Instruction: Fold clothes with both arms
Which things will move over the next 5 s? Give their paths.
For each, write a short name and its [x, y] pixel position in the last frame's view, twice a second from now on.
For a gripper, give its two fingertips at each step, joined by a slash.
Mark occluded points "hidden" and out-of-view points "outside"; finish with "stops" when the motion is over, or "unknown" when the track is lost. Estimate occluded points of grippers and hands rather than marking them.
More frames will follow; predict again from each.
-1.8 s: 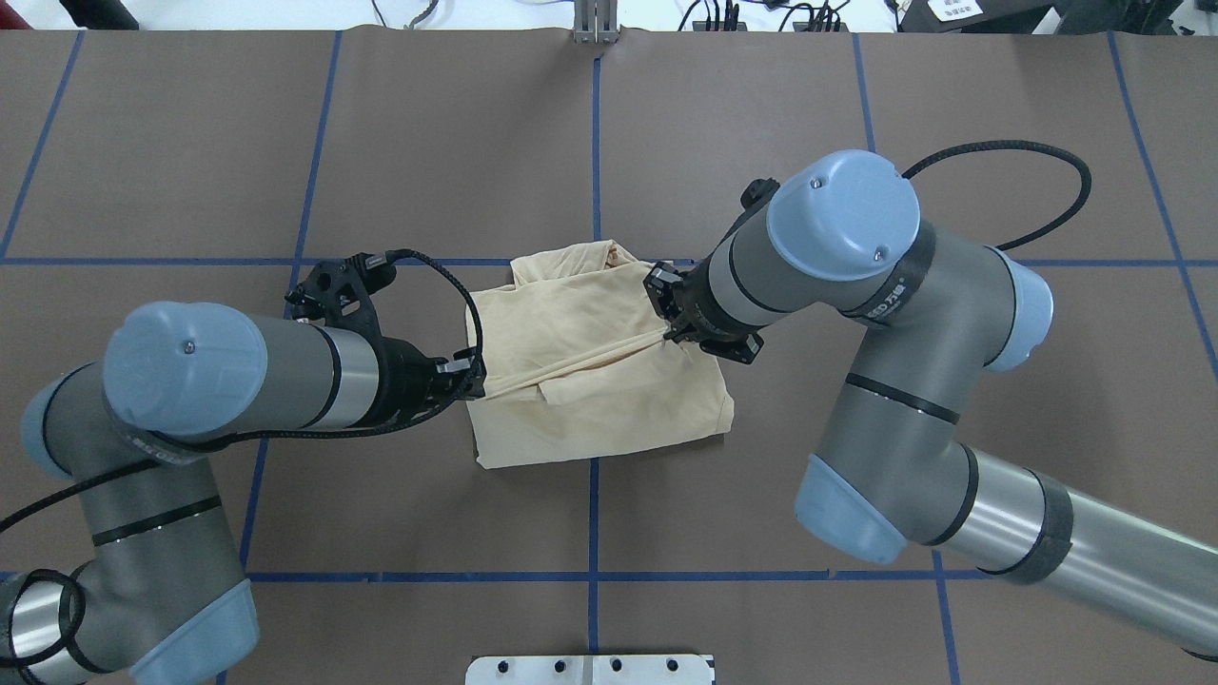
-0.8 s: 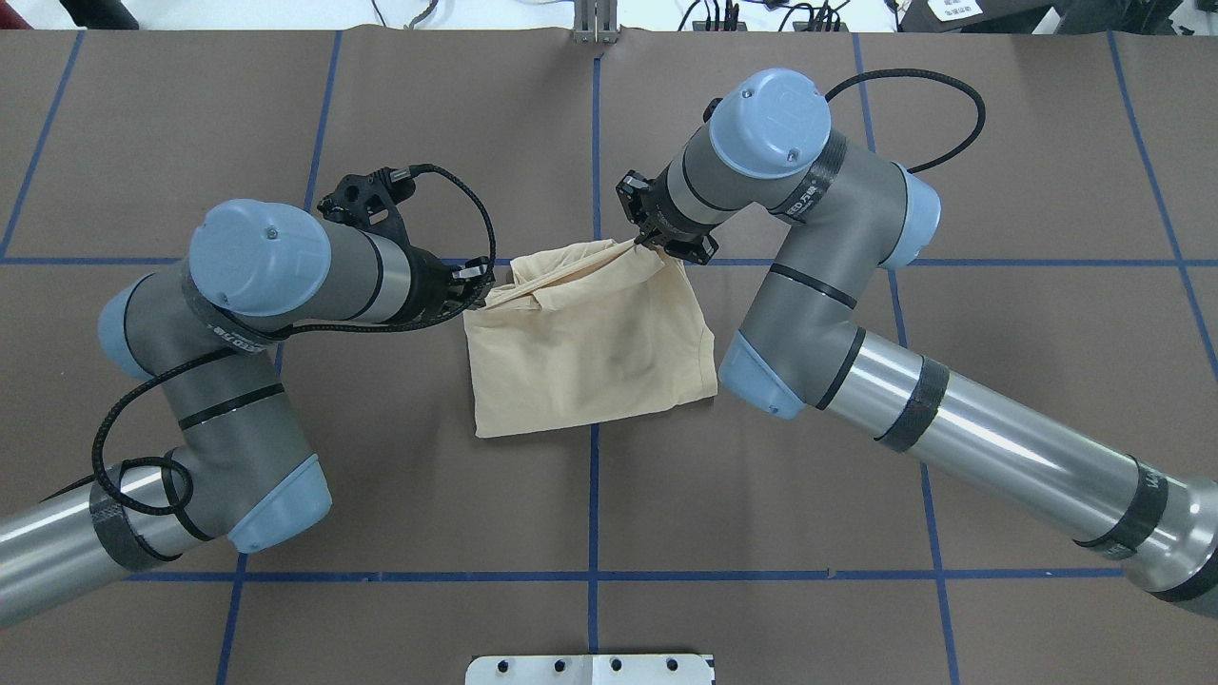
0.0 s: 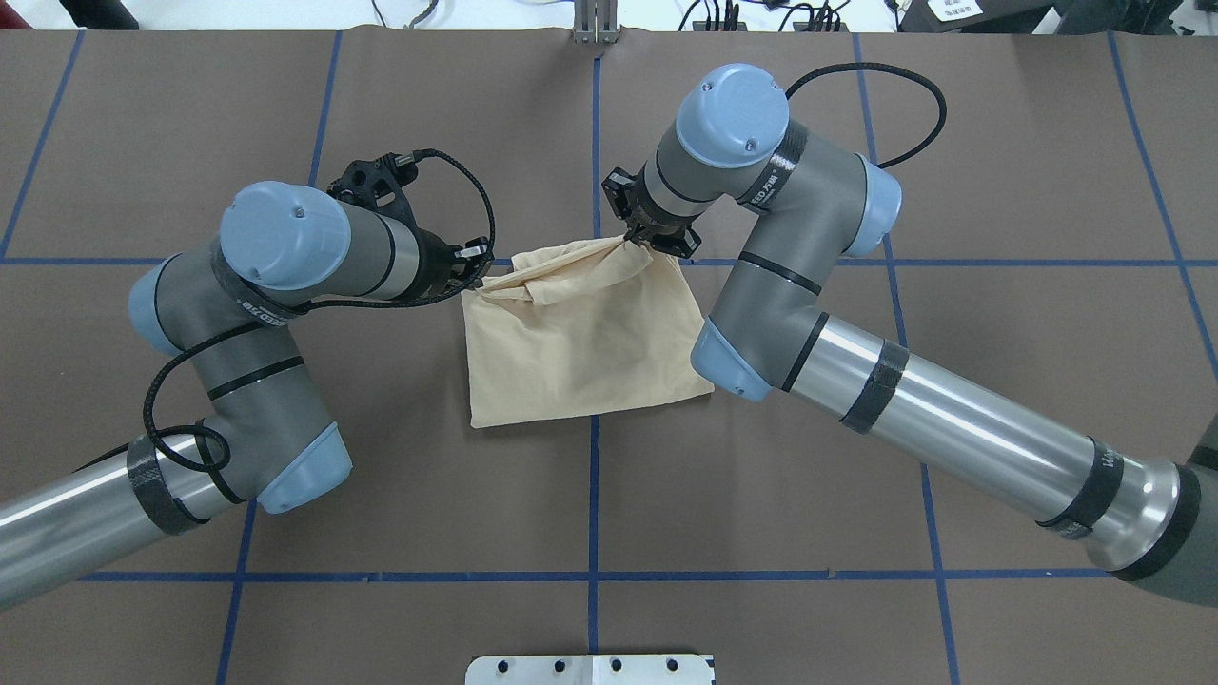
robot's left gripper: [475, 279]/[476, 278] [470, 272]/[471, 271] [473, 271]/[485, 265] [448, 275]/[490, 256] [384, 249]/[448, 228] [275, 195]/[347, 191] [174, 150]/[250, 163] [123, 124]/[199, 144] [76, 107]/[154, 131] [70, 110]/[146, 133] [65, 108]/[139, 131]
robot's right gripper: [633, 236]/[634, 237] [634, 237]/[635, 238] [613, 222]/[634, 241] [598, 208]/[647, 248] [584, 213]/[646, 245] [604, 222]/[673, 231] [648, 200]/[719, 197] [598, 243]/[668, 235] [560, 309]/[626, 297] [532, 310]/[585, 299] [532, 300]/[583, 289]

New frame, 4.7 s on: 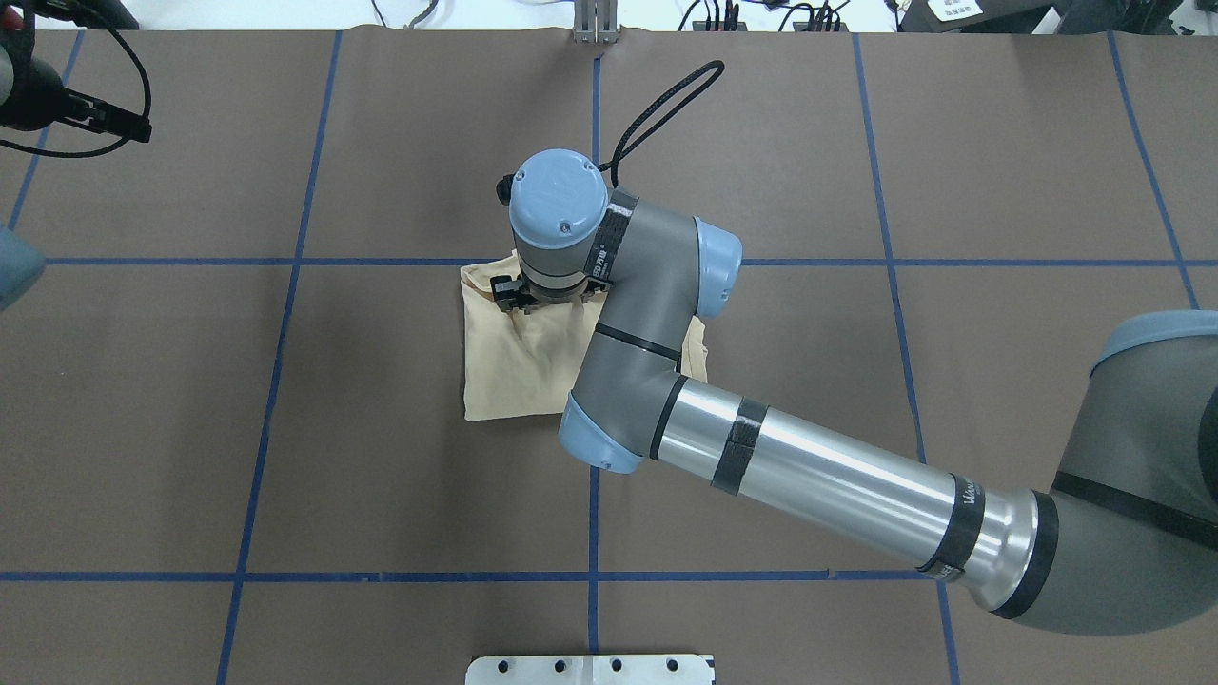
robot's right gripper: [529, 307]/[581, 296] [528, 281]/[577, 271] [516, 240]/[565, 229] [502, 206]/[555, 196] [513, 225]/[578, 213] [535, 245]/[598, 234] [534, 243]/[592, 232] [520, 247]/[580, 236] [511, 258]/[572, 245] [507, 250]/[566, 238] [496, 239]/[558, 227]

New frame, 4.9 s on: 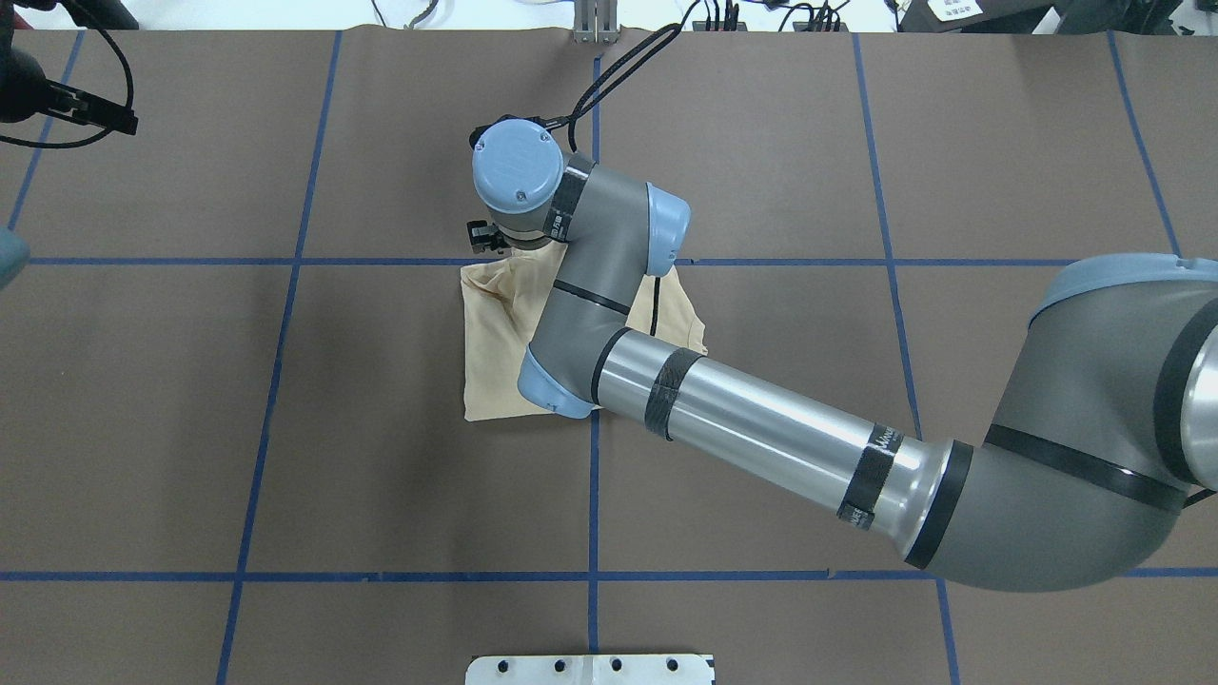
robot's left gripper: [55, 104]/[130, 125] [55, 102]/[131, 124] [69, 92]/[144, 113] [78, 82]/[151, 104] [68, 95]/[141, 117] outside/[61, 133] outside outside outside outside outside
robot's right gripper: [503, 246]/[563, 233] [493, 211]/[560, 200] [561, 172]/[631, 165] [715, 111]/[786, 109] [863, 125]/[931, 120] [1003, 109]/[1076, 106] [1199, 129]/outside outside outside outside outside

